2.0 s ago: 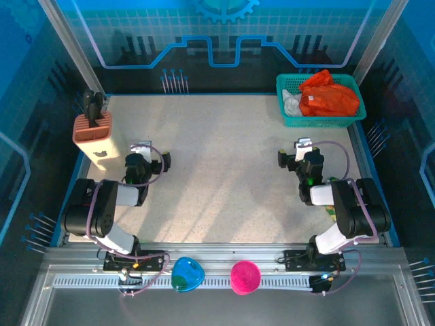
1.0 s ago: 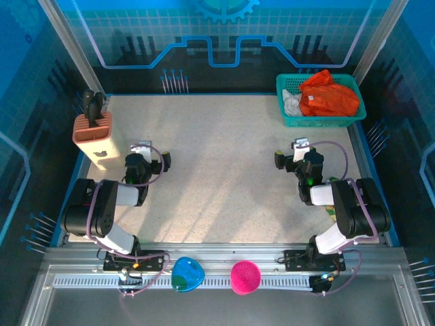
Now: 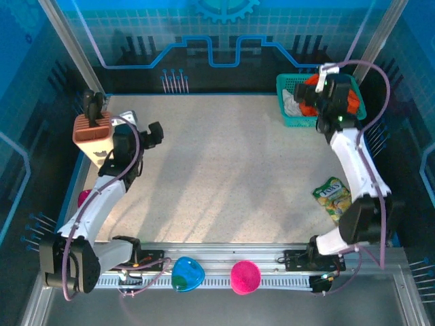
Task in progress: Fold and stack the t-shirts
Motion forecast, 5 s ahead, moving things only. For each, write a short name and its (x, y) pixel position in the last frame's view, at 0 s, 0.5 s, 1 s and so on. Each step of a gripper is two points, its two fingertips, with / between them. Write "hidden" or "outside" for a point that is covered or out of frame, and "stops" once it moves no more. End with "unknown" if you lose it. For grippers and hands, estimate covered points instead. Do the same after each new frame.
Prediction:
orange t-shirt: (328, 97) (327, 97) (326, 97) (319, 100) (278, 125) (237, 150) (209, 168) (245, 179) (251, 181) (252, 181) (247, 182)
robot's left gripper: (127, 131)/(153, 125) (144, 155)/(168, 151) (152, 158)/(176, 155) (156, 155)/(180, 153) (151, 153)/(176, 151) (146, 151)/(171, 148) (141, 150)/(167, 147) (155, 154)/(179, 152) (186, 162)/(206, 161) (212, 154)/(223, 153) (221, 155)/(221, 155)
robot's right gripper: (303, 85)/(330, 88) (309, 93)/(327, 96) (311, 105)/(315, 105) (324, 77)/(325, 77) (285, 47)/(286, 47) (237, 93)/(238, 93) (221, 118)/(222, 118) (305, 180)/(306, 180) (292, 170)/(310, 176) (258, 182)/(277, 182) (259, 183)/(263, 183)

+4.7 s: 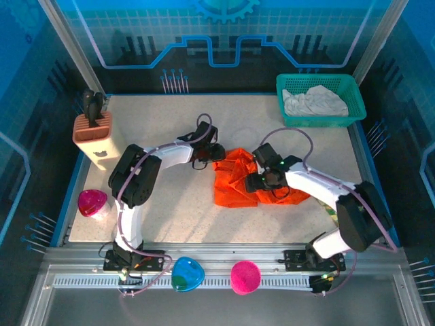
orange t-shirt: (252, 181) (243, 183) (233, 185) (228, 178) (226, 168) (226, 164) (226, 164) (227, 164) (211, 155) (214, 158) (216, 161)
robot's left gripper: (216, 155)/(222, 154) (217, 153)/(217, 153) (193, 140)/(194, 140) (175, 142)/(175, 142) (176, 117)/(189, 120) (159, 127)/(184, 130) (167, 159)/(191, 159) (187, 160)/(187, 160) (168, 145)/(172, 144) (149, 174)/(174, 170) (141, 157)/(161, 151)
robot's right gripper: (251, 186)/(267, 184) (264, 180)/(264, 180) (266, 170)/(266, 170) (269, 159)/(270, 158) (263, 124)/(263, 124) (250, 126)/(271, 125) (256, 174)/(276, 176) (264, 192)/(266, 193) (269, 165)/(269, 165) (279, 158)/(291, 159) (278, 172)/(292, 175)

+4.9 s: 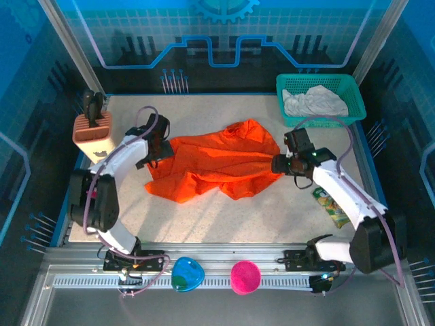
orange t-shirt: (217, 161) (215, 160) (213, 159) (209, 155) (204, 151) (202, 149) (203, 149) (209, 149) (211, 153) stops
robot's left gripper: (142, 160)/(163, 153) (148, 157)/(164, 152) (154, 142)/(155, 142) (139, 115)/(157, 111) (137, 137)/(162, 132) (135, 160)/(157, 153) (136, 160)/(158, 154) (138, 166)/(159, 160) (145, 166)/(166, 160) (150, 153)/(168, 149) (159, 154)/(159, 154)
robot's right gripper: (277, 166)/(292, 168) (279, 177)/(293, 180) (279, 178)/(292, 180) (275, 177)/(292, 180) (245, 173)/(261, 175) (212, 185)/(225, 186) (234, 179)/(234, 179) (262, 176)/(263, 176) (269, 187)/(269, 186) stops

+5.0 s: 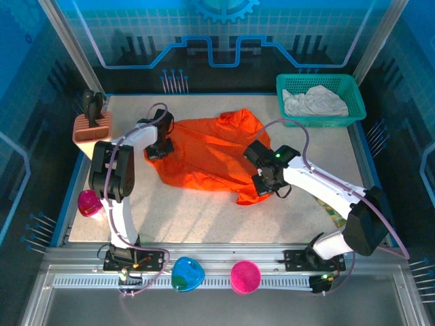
orange t-shirt: (211, 153) (211, 155) (211, 156) (212, 157) (212, 157) (213, 157) (212, 159) (209, 162) stops
robot's left gripper: (159, 154)/(159, 154) (140, 144)/(157, 141) (139, 155)/(157, 151) (155, 156)/(168, 153) (161, 156)/(165, 155) (160, 147)/(161, 146) (143, 174)/(144, 174) (132, 194)/(148, 188) (148, 172)/(165, 167) (161, 171)/(176, 168) (162, 169)/(176, 167)
robot's right gripper: (268, 188)/(268, 188) (265, 189)/(265, 188) (264, 192)/(265, 192) (266, 201)/(266, 201) (265, 202)/(265, 201) (264, 201)/(265, 201) (262, 201)/(263, 201) (262, 203)/(263, 203) (256, 211)/(270, 208) (267, 180)/(277, 181) (268, 162)/(269, 162)

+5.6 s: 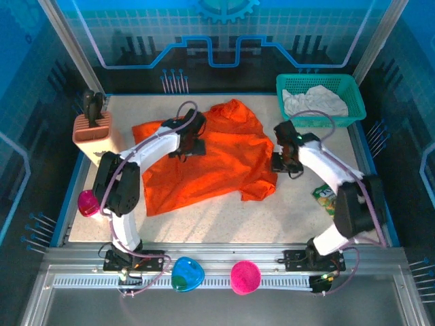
orange t-shirt: (207, 158) (207, 158) (207, 158) (207, 158) (207, 158) (208, 158) (208, 159) (208, 159) (214, 163) (220, 168) (222, 170)
robot's left gripper: (176, 150)/(197, 150) (218, 144)/(236, 148) (219, 146)/(237, 151) (218, 146)/(235, 151) (217, 146)/(235, 150) (217, 146)/(235, 150) (219, 156)/(238, 163) (207, 146)/(231, 153) (177, 159)/(202, 161) (175, 167)/(199, 167) (176, 170)/(197, 170)
robot's right gripper: (277, 169)/(288, 170) (278, 193)/(285, 195) (271, 192)/(277, 194) (274, 191)/(274, 191) (281, 202)/(281, 202) (279, 211)/(280, 212) (282, 189)/(295, 195) (270, 156)/(278, 159) (278, 168)/(279, 168) (284, 181)/(295, 186) (257, 130)/(264, 132)

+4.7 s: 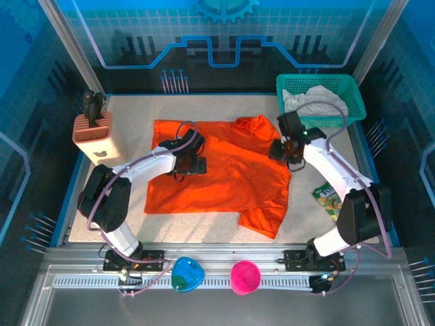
robot's left gripper: (175, 167)/(198, 167) (175, 178)/(192, 178) (177, 181)/(189, 180) (177, 181)/(189, 180) (177, 181)/(189, 181) (176, 181)/(189, 181) (176, 181)/(189, 181) (165, 153)/(186, 152) (162, 170)/(177, 168) (165, 182)/(178, 179) (168, 189)/(183, 186)
robot's right gripper: (275, 154)/(286, 158) (250, 129)/(256, 131) (251, 130)/(258, 132) (250, 131)/(253, 132) (250, 128)/(251, 128) (252, 111)/(252, 112) (249, 96)/(254, 98) (249, 101)/(260, 103) (257, 156)/(269, 158) (266, 162)/(276, 165) (272, 168)/(283, 171)

